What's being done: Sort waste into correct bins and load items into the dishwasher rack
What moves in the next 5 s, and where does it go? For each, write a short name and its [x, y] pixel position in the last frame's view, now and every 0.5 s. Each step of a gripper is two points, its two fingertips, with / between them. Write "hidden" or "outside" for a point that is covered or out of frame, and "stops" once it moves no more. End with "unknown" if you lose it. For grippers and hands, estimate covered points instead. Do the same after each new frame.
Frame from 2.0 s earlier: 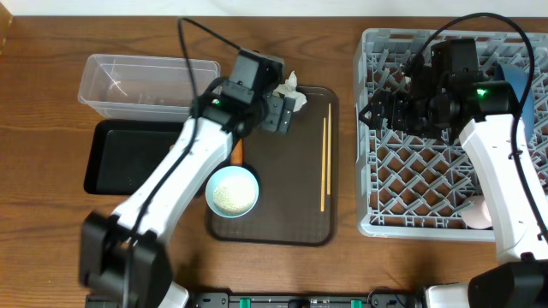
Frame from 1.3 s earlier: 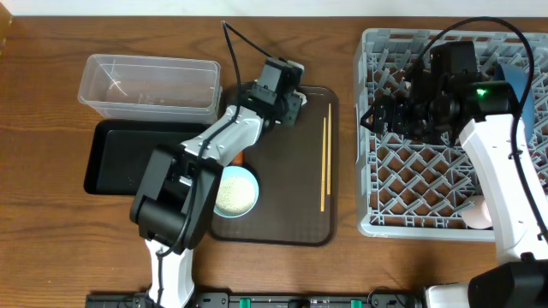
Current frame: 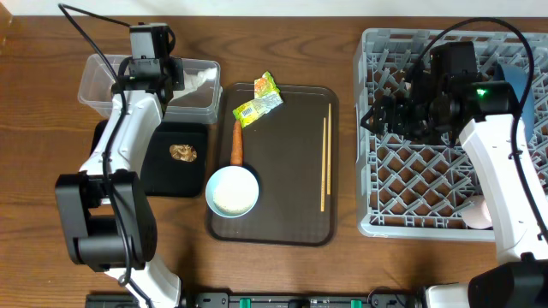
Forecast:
crumpled white napkin: [190, 84] [185, 96] [183, 96] [183, 96] [183, 96] [183, 96] hidden [185, 100] stops
yellow-green snack wrapper: [259, 101] [259, 101] [259, 101] hidden [224, 96] hidden hidden [178, 94] stops
robot's left gripper: [152, 67]/[167, 67] [206, 65]/[234, 73] [262, 98]/[283, 110] [269, 101]/[270, 101] [211, 77]/[212, 77] [181, 77]/[205, 82] [173, 92]/[175, 92] [181, 97]/[181, 97] [162, 78]/[180, 76] [213, 148]/[231, 151] [245, 201]/[261, 206]

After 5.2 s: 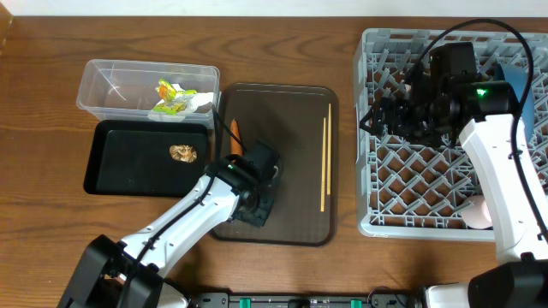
light blue bowl: [232, 192] [232, 192] [230, 199] [255, 192] [229, 179] [203, 167] [177, 155] [152, 147] [150, 145] stops
white rice: hidden hidden [231, 202] [256, 194] [230, 182] [204, 170] [178, 158] [149, 161] [146, 169] [144, 175] [143, 174]
robot's left gripper: [247, 209]/[261, 215] [252, 211]/[258, 213] [256, 212]/[257, 212] [281, 204]/[282, 204] [281, 193]/[282, 194] [274, 179]/[275, 180] [197, 143]/[198, 143] [158, 137]/[158, 136] [151, 132]/[151, 132] [154, 134]/[154, 134] [146, 131]/[147, 131]

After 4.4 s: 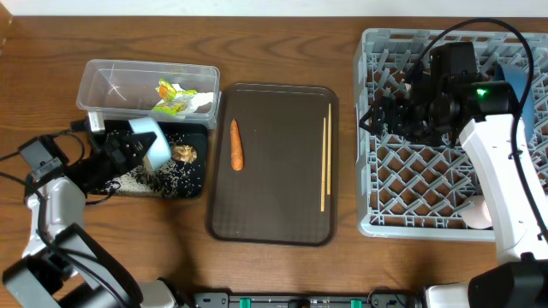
light blue bowl: [151, 143] [149, 142] [148, 142] [147, 141] [147, 143] [148, 144] [149, 146] [151, 146] [155, 145] [162, 146] [216, 134]
robot's left gripper: [153, 135]/[154, 135] [147, 131]/[147, 131] [149, 133]/[149, 133] [147, 137]/[147, 137] [148, 139]/[148, 139] [148, 139]/[148, 138] [148, 137]/[148, 137] [150, 137]/[150, 137] [153, 136]/[153, 136] [162, 136]/[162, 135] [183, 93]/[183, 93]
robot's right gripper: [363, 124]/[401, 133] [363, 125]/[401, 135] [363, 125]/[401, 135] [363, 126]/[401, 136] [363, 125]/[401, 135] [363, 125]/[401, 135] [363, 125]/[401, 135] [363, 125]/[401, 135] [363, 124]/[401, 134] [363, 126]/[401, 136] [412, 109]/[450, 126]

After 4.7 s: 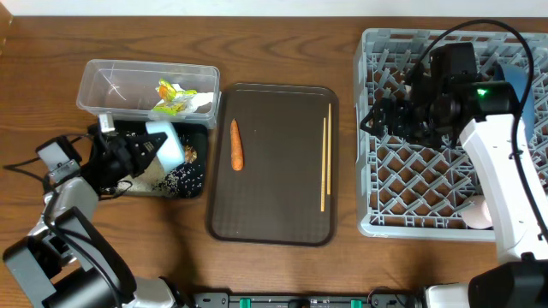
light blue bowl: [165, 145] [249, 127] [333, 108] [401, 95] [407, 104] [406, 106] [403, 109] [390, 113] [386, 116] stops
robot's left gripper: [166, 134]/[166, 134] [229, 76]/[229, 76] [345, 82]/[345, 82] [413, 88]/[413, 88] [412, 96]/[412, 96] [414, 95]/[414, 94] [407, 101]/[412, 95] [373, 83]/[380, 73] [333, 69]/[339, 56] [272, 53]/[288, 33] [231, 131]/[270, 133]
robot's right gripper: [365, 125]/[403, 135] [448, 109]/[485, 132] [455, 117]/[491, 143] [454, 122]/[490, 148] [454, 123]/[490, 149] [454, 122]/[491, 148] [453, 125]/[490, 151] [453, 126]/[490, 151] [453, 126]/[490, 151] [453, 125]/[491, 150] [455, 120]/[493, 145]

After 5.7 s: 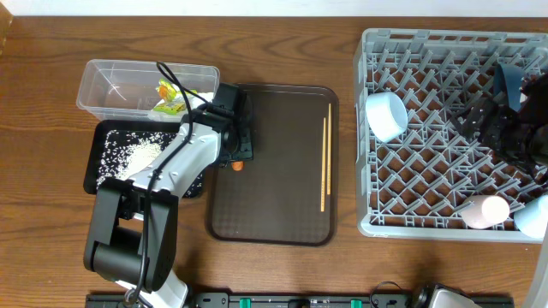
orange carrot: [236, 145] [236, 145] [218, 148] [165, 158] [166, 164] stops
robot's left gripper: [227, 152]/[247, 151] [232, 157]/[244, 157] [221, 160]/[231, 160] [169, 167]/[177, 162] [162, 184]/[184, 164] [220, 117]/[250, 117] [310, 157]/[329, 167] [237, 124]/[268, 127] [185, 139]/[225, 131] stops
robot's right gripper: [455, 118]/[494, 143] [455, 118]/[494, 143] [455, 118]/[494, 144] [455, 118]/[494, 144] [455, 119]/[494, 144] [455, 118]/[494, 143] [455, 121]/[492, 145] [342, 133]/[377, 137] [314, 159]/[335, 163] [313, 164]/[327, 167] [316, 165]/[324, 167]

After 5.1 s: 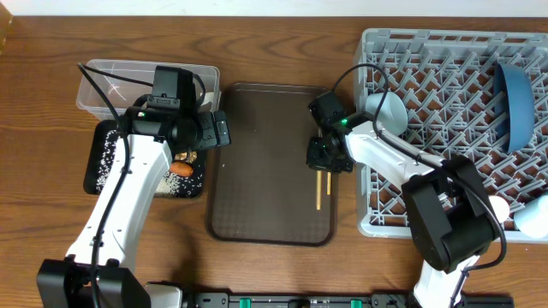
wooden chopstick: [319, 163] [320, 130] [362, 135] [404, 140] [446, 145] stops
wooden chopstick: [330, 149] [330, 149] [330, 149] [330, 149] [330, 149] [330, 149] [331, 149] [332, 149] [326, 149] [329, 134] [342, 110]
robot's right gripper: [319, 165]/[321, 166] [321, 135]/[321, 135] [443, 116]/[443, 116] [458, 129]/[459, 129] [357, 114]/[386, 110] [303, 142]/[321, 142] [315, 148]/[329, 150] [313, 145]/[330, 146] [318, 152]/[332, 154] [323, 150]/[323, 150] [415, 95]/[415, 95]

